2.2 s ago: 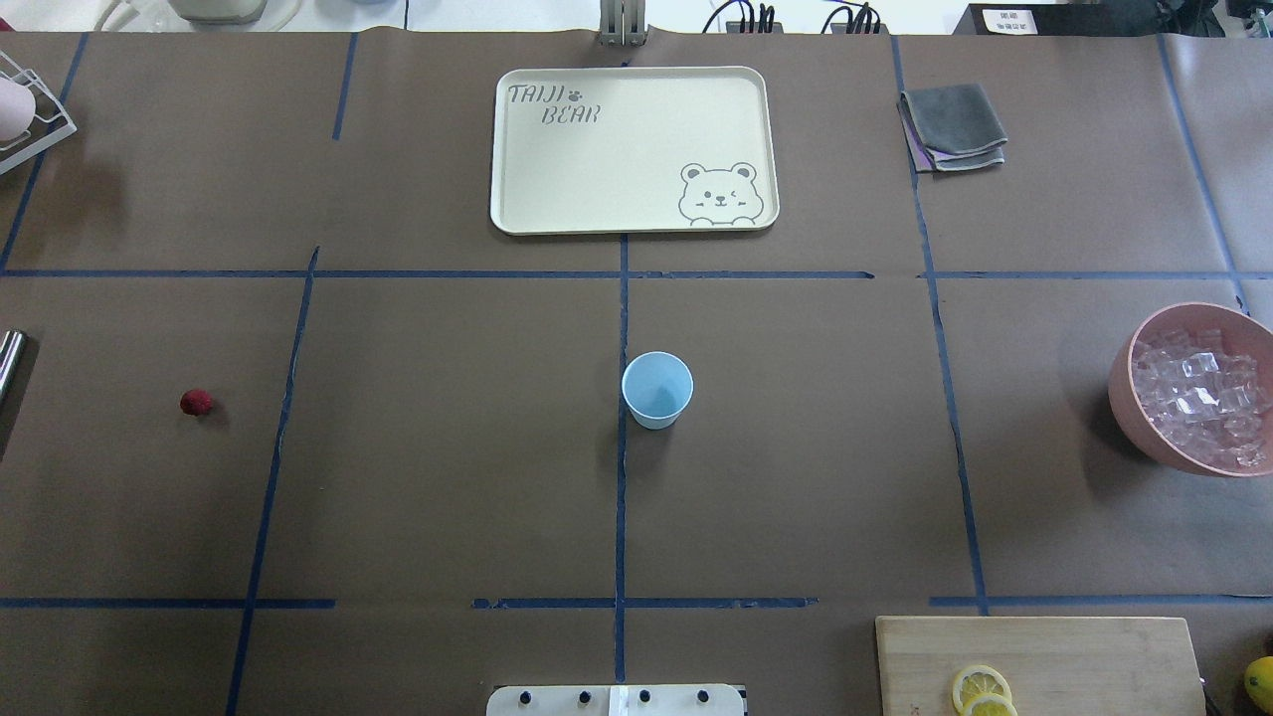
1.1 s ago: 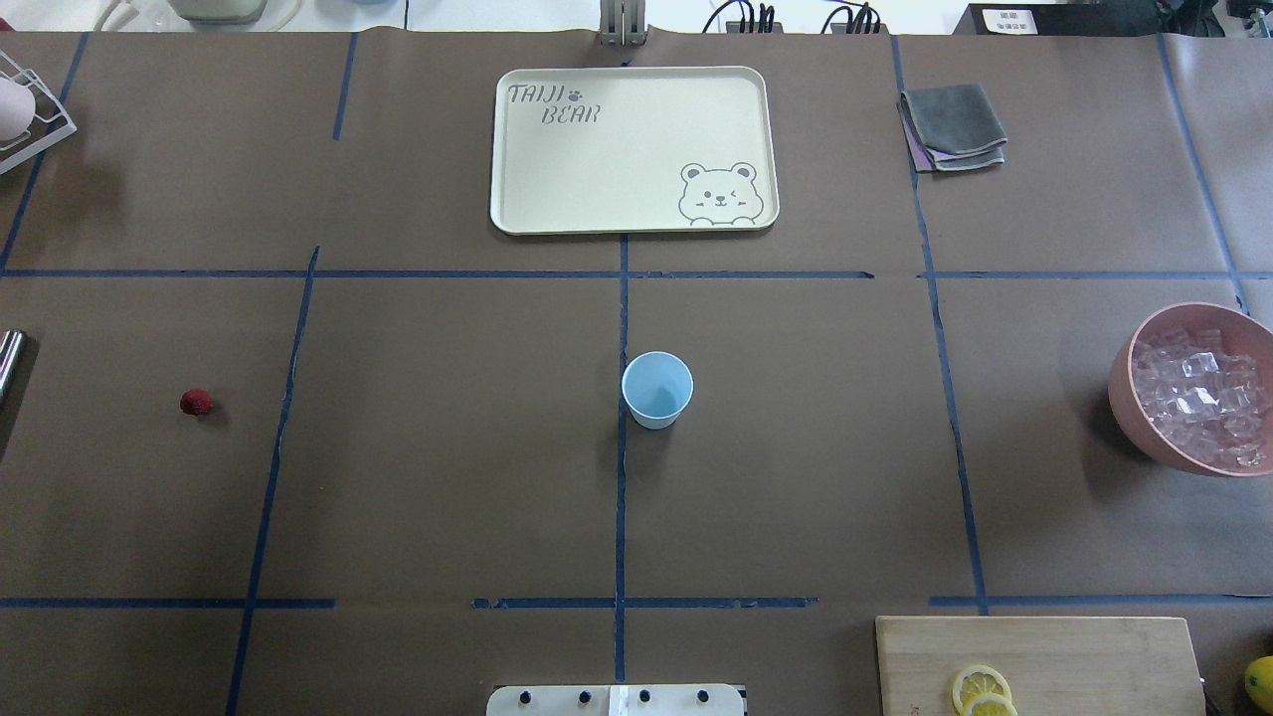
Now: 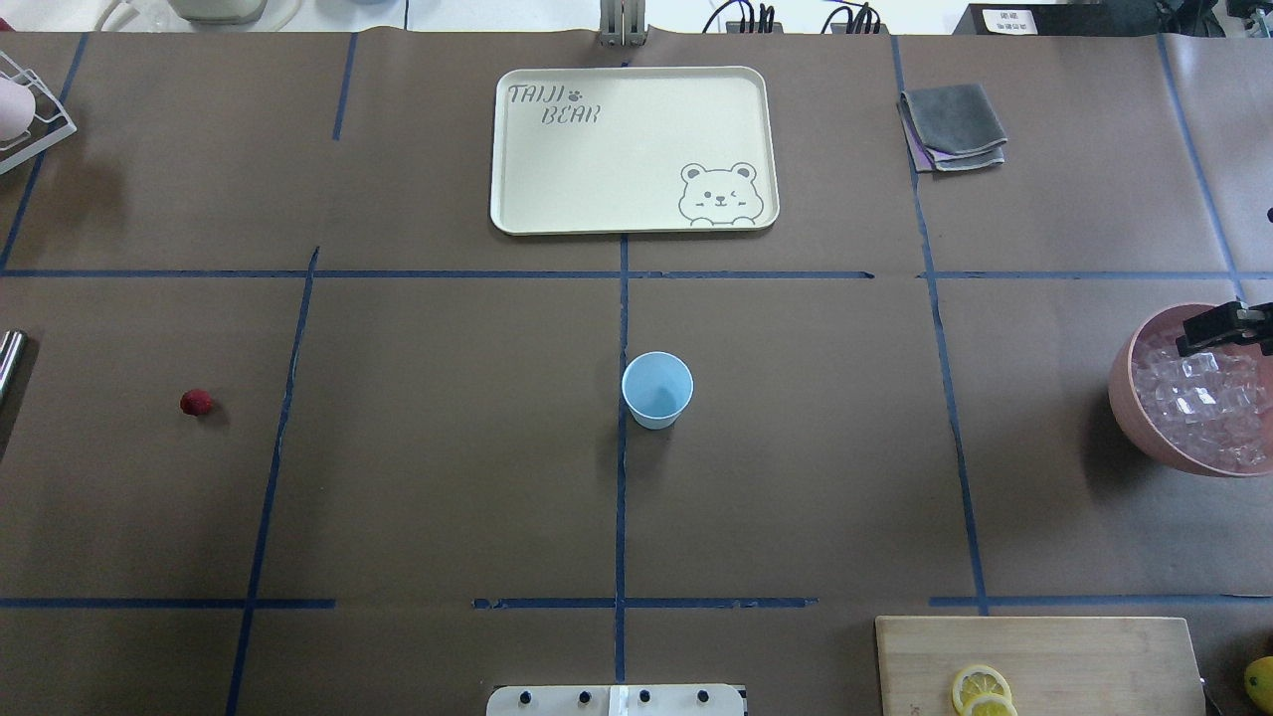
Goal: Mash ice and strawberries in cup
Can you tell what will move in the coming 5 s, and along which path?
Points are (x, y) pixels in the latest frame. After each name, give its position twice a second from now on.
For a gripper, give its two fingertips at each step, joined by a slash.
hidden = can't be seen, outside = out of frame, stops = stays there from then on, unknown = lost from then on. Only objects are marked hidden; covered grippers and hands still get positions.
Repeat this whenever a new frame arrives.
clear ice cube: (1199, 366) (1197, 366) (1195, 366) (1188, 360) (1068, 313) (885, 280) (688, 333) (636, 373) (645, 391) (656, 402) (660, 402)
robot's right gripper: (1174, 349)/(1250, 348) (1161, 357)/(1231, 357) (1176, 367)/(1208, 367) (1177, 361)/(1196, 361) (1098, 294)/(1116, 296) (857, 270)/(874, 278) (650, 333)/(667, 342) (625, 367)/(642, 375) (636, 372)/(654, 380) (628, 341)/(696, 374) (777, 307)/(846, 341)

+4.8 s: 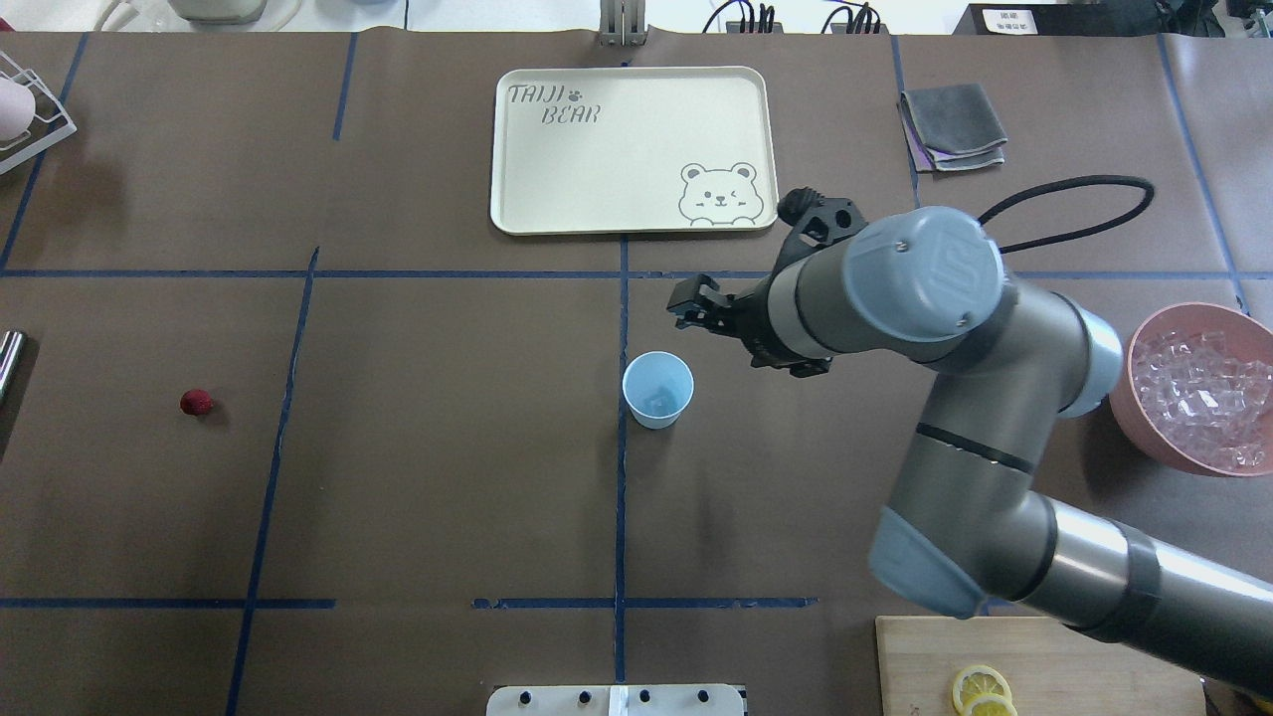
clear ice cube: (1195, 402) hidden (1195, 402) (1195, 402) (1195, 402) (1195, 402) (1195, 402) (1195, 402) (1195, 402) (1190, 398) (1118, 364)
robot's right gripper: (685, 320)/(754, 355) (888, 304)/(959, 336) (1094, 310)/(1170, 352) (1146, 325)/(1218, 376) (1164, 348)/(1233, 400) (1153, 368)/(1210, 420) (1155, 381)/(1206, 429) (1164, 382)/(1214, 430) (1171, 383)/(1214, 424) (1176, 392)/(1195, 411) (1126, 362)/(1145, 382)

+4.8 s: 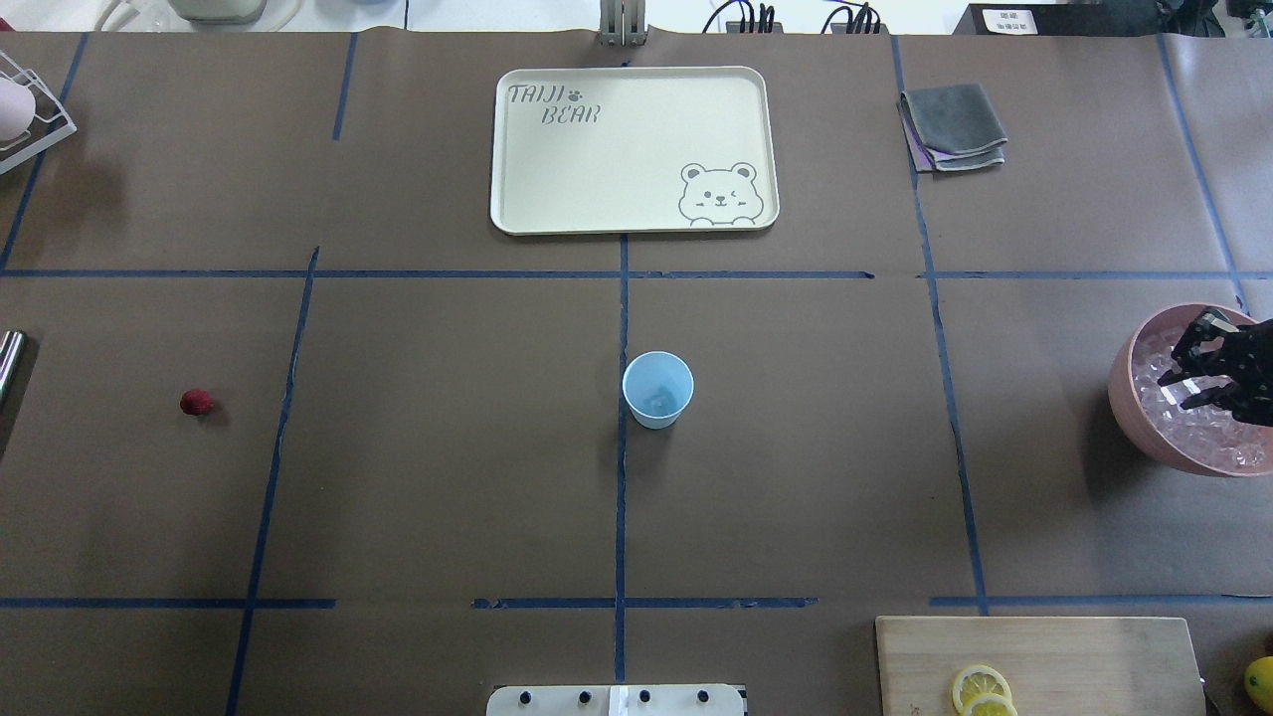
clear ice cube: (1181, 392) (1050, 333) (845, 344) (669, 361) (655, 367) (648, 378) (648, 392) stops
robot's right gripper: (1161, 382)/(1180, 401) (1047, 325)/(1064, 346) (804, 329)/(820, 350) (623, 348)/(639, 368) (634, 357)/(650, 376) (639, 350)/(671, 389) (718, 314)/(770, 382) (934, 291)/(988, 354) (1126, 322)/(1199, 371) (1182, 362)/(1266, 391) (1185, 371)/(1269, 396)

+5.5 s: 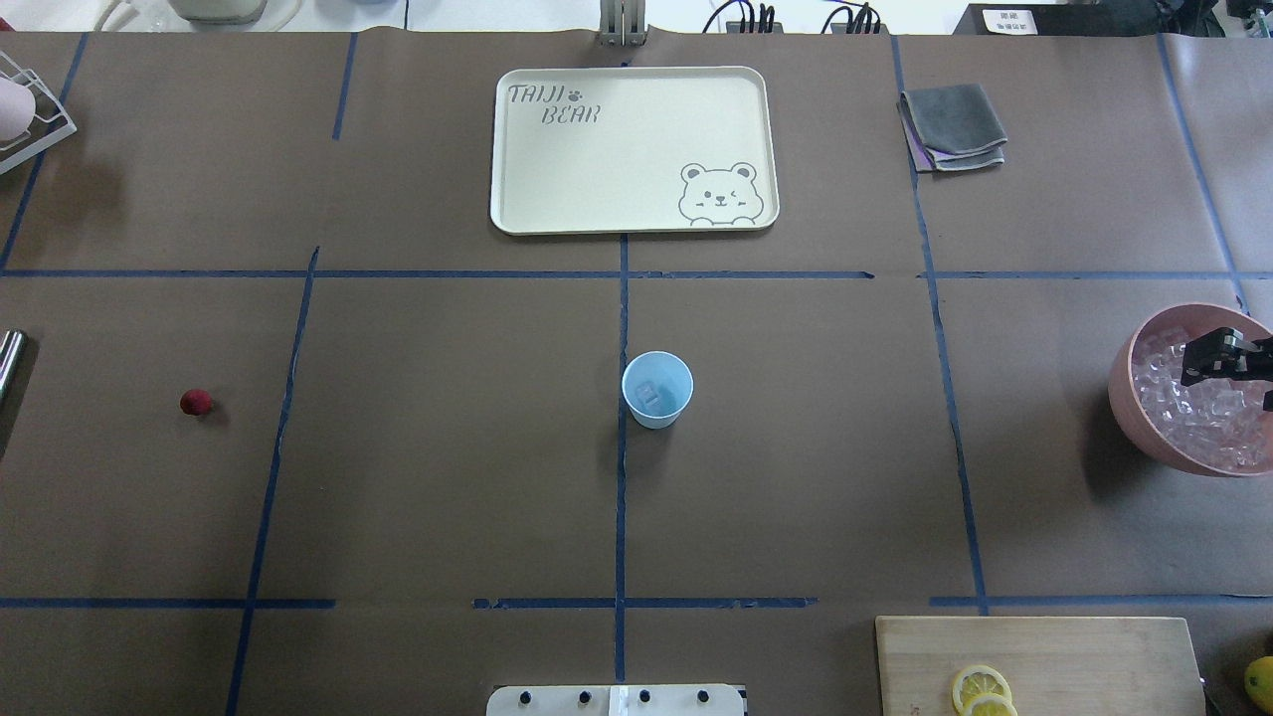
clear ice cube: (1225, 402) (1225, 402) (1220, 406) (1124, 373) (963, 364) (776, 377) (657, 385) stops
robot's right gripper: (1183, 379)/(1260, 402) (1181, 391)/(1250, 410) (1200, 401)/(1224, 407) (1147, 368)/(1166, 375) (896, 358)/(913, 368) (697, 375)/(712, 387) (642, 378)/(656, 390) (631, 365)/(672, 399) (706, 297)/(768, 353) (967, 237)/(1038, 277) (1136, 247)/(1215, 267)

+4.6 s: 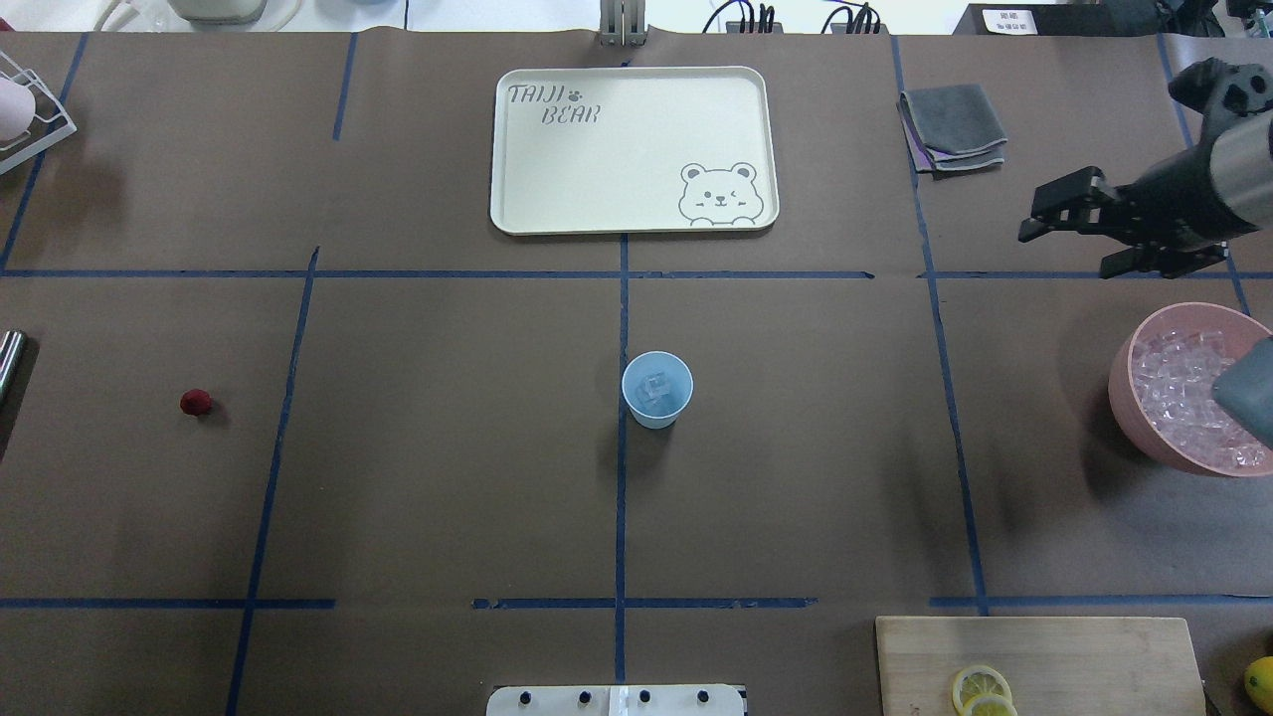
red strawberry: (197, 402) (197, 402) (197, 402) (197, 402) (197, 402) (197, 402) (197, 402) (197, 402) (197, 402) (284, 364) (428, 361)
robot's left gripper: outside outside outside outside outside/(67, 380) (95, 377)/(168, 382) (142, 387)/(213, 391) (156, 405)/(222, 409) (187, 408)/(211, 410) (259, 374)/(283, 374) (465, 367)/(489, 361)
robot's right gripper: (1022, 235)/(1096, 268) (1164, 256)/(1244, 271) outside outside stops

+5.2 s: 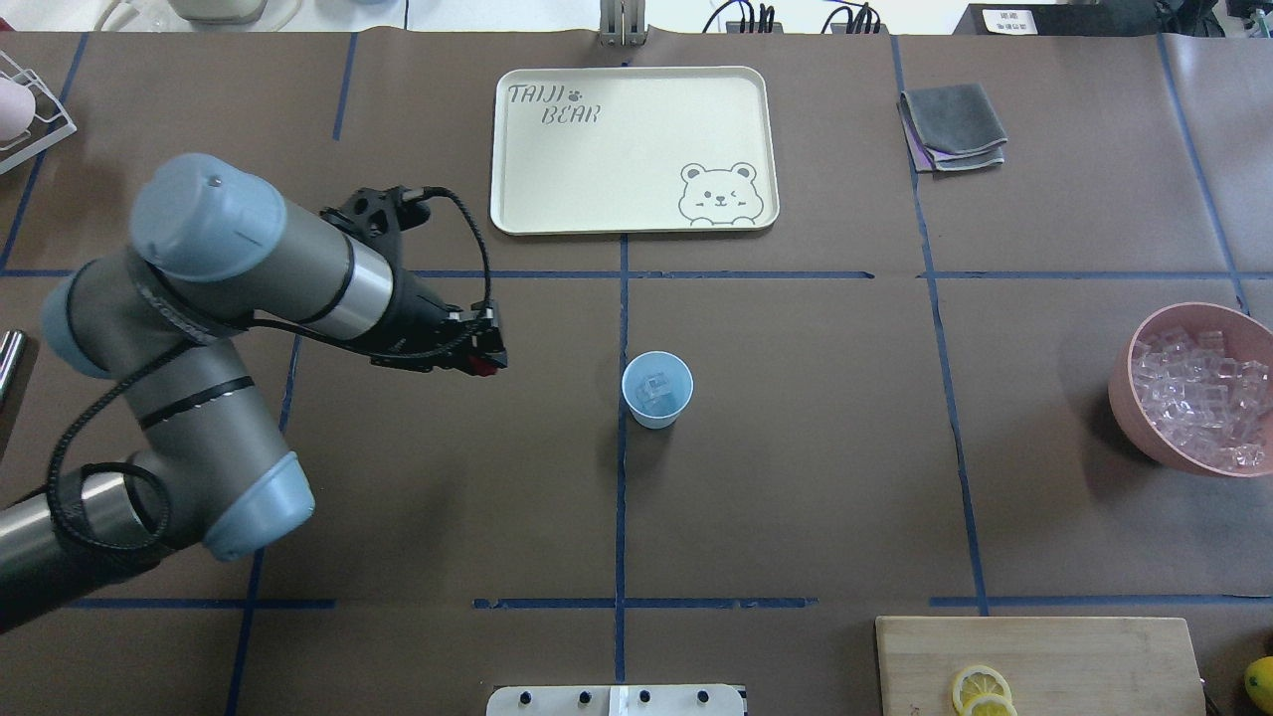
red strawberry: (485, 364) (606, 358) (637, 361) (659, 372) (664, 382) (668, 391) stops
robot's left gripper: (530, 372)/(555, 366) (613, 361)/(638, 355) (637, 365)/(662, 359) (645, 377)/(669, 372) (628, 380)/(682, 370) (548, 346)/(606, 332) (235, 294)/(289, 294) (5, 309)/(59, 316) outside/(4, 336) outside/(14, 346) outside/(25, 371)

